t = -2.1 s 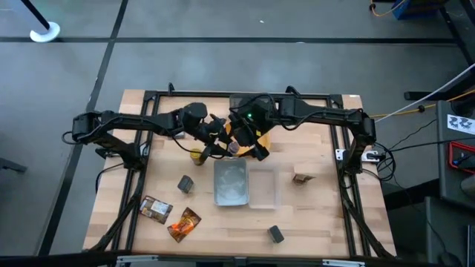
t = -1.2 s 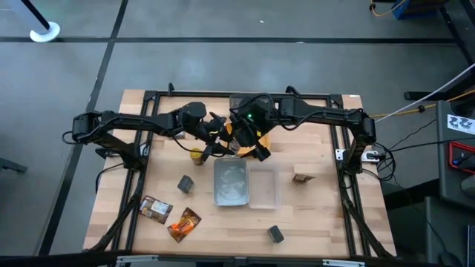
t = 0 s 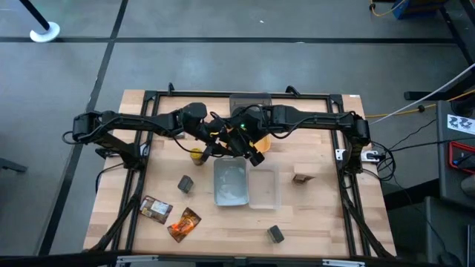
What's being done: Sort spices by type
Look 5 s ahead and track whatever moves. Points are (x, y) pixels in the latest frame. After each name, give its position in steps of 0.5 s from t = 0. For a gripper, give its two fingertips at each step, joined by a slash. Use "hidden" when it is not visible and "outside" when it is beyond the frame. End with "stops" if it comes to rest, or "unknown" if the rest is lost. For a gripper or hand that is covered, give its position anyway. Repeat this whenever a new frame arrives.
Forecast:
robot's left gripper: (237, 145)/(234, 153) (237, 143)/(235, 152) (234, 128)/(232, 138) (225, 114)/(226, 123) (225, 113)/(225, 122) (225, 113)/(225, 123) (225, 113)/(225, 123) (225, 114)/(225, 123) (221, 107)/(223, 116) (220, 107)/(221, 116) (218, 111)/(218, 122)
robot's right gripper: (234, 156)/(228, 147) (235, 155)/(230, 146) (239, 145)/(234, 136) (246, 115)/(245, 106) (248, 110)/(247, 102) (248, 116)/(247, 108) (248, 118)/(247, 109) (246, 116)/(245, 107) (248, 118)/(247, 108) (247, 113)/(246, 103) (250, 107)/(248, 96)

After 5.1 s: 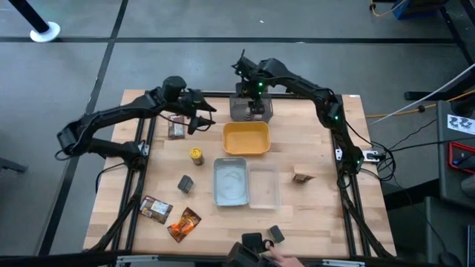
spice jar with yellow lid: (197, 156) (197, 156) (197, 156) (197, 156) (197, 156) (197, 156) (197, 155) (199, 151) (216, 139) (230, 130) (231, 133)
robot's left gripper: (216, 111)/(215, 123) (200, 132)/(199, 143) (189, 144)/(188, 154) (188, 145)/(188, 156) (191, 149)/(191, 160) (199, 149)/(198, 159) (201, 150)/(200, 159) (203, 145)/(202, 154) (217, 124)/(216, 134) (233, 125)/(232, 135) (232, 127)/(231, 136)
robot's right gripper: (251, 106)/(250, 96) (257, 109)/(257, 99) (259, 114)/(259, 105) (262, 112)/(262, 102) (270, 118)/(270, 108) (273, 130)/(275, 121) (267, 131)/(269, 122) stops

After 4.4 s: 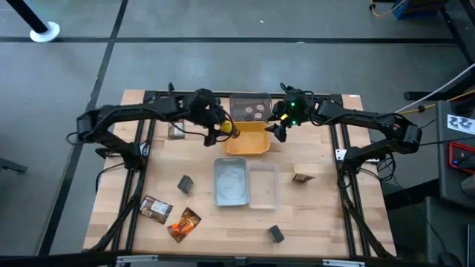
robot's left gripper: (231, 123)/(230, 133) (232, 127)/(232, 136) (233, 129)/(232, 139) (234, 127)/(234, 138) (225, 121)/(225, 133) (193, 125)/(196, 135) (176, 126)/(180, 136) (178, 126)/(184, 136) (175, 128)/(180, 137) (177, 132)/(177, 133) (187, 131)/(188, 131)

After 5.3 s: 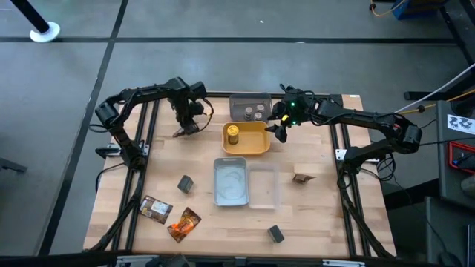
brown spice packet with white label: (185, 130) (196, 133) (207, 136) (217, 141) (226, 150) (235, 160) (237, 159) (238, 154) stops
robot's left gripper: (187, 130)/(187, 130) (194, 125)/(194, 125) (206, 131)/(206, 131) (219, 140)/(219, 140) (233, 150)/(233, 150) (236, 160)/(236, 161) (238, 157)/(237, 162) (234, 148)/(233, 159) (231, 146)/(232, 156) (230, 148)/(231, 150) (229, 150)/(229, 150)
robot's right gripper: (265, 129)/(267, 119) (255, 130)/(255, 119) (244, 129)/(245, 116) (239, 144)/(238, 130) (239, 154)/(238, 140) (241, 162)/(239, 152) (241, 158)/(241, 156) (244, 151)/(244, 149) stops

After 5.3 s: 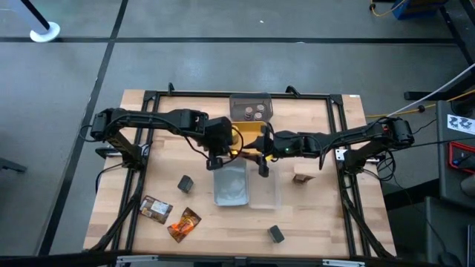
brown spice packet with white label: (235, 154) (225, 158) (222, 163) (223, 163) (225, 162) (223, 162) stops
robot's left gripper: (224, 153)/(224, 154) (214, 159)/(214, 160) (208, 165)/(208, 165) (215, 166)/(215, 167) (213, 163)/(213, 163) (215, 163)/(215, 164) (216, 162)/(216, 163) (220, 159)/(221, 164) (221, 157)/(222, 162) (218, 139)/(218, 145) (208, 137)/(209, 144)
robot's right gripper: (242, 156)/(243, 148) (242, 158)/(243, 147) (244, 158)/(245, 148) (251, 153)/(252, 142) (257, 154)/(258, 143) (259, 155)/(259, 144) (259, 155)/(260, 144) (259, 155)/(260, 145) (260, 156)/(261, 145) (269, 153)/(270, 142) (287, 168)/(287, 158)

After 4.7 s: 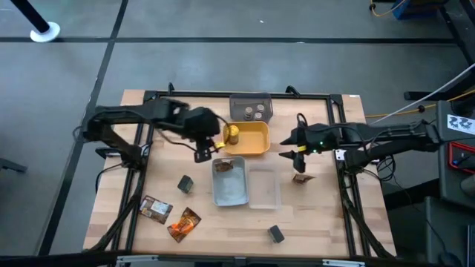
brown spice packet: (303, 178) (303, 178) (303, 178) (303, 178) (301, 178) (285, 174) (254, 168) (235, 170) stops
robot's left gripper: (213, 135)/(214, 142) (207, 140)/(208, 146) stops
robot's right gripper: (278, 154)/(280, 144) (293, 173)/(294, 163) (305, 180)/(307, 169) (305, 180)/(307, 170) (301, 177)/(301, 177) (291, 174)/(291, 174) (254, 163)/(254, 163) (238, 169)/(238, 169) (236, 170)/(236, 170) (235, 168)/(235, 165) (236, 169)/(235, 162)

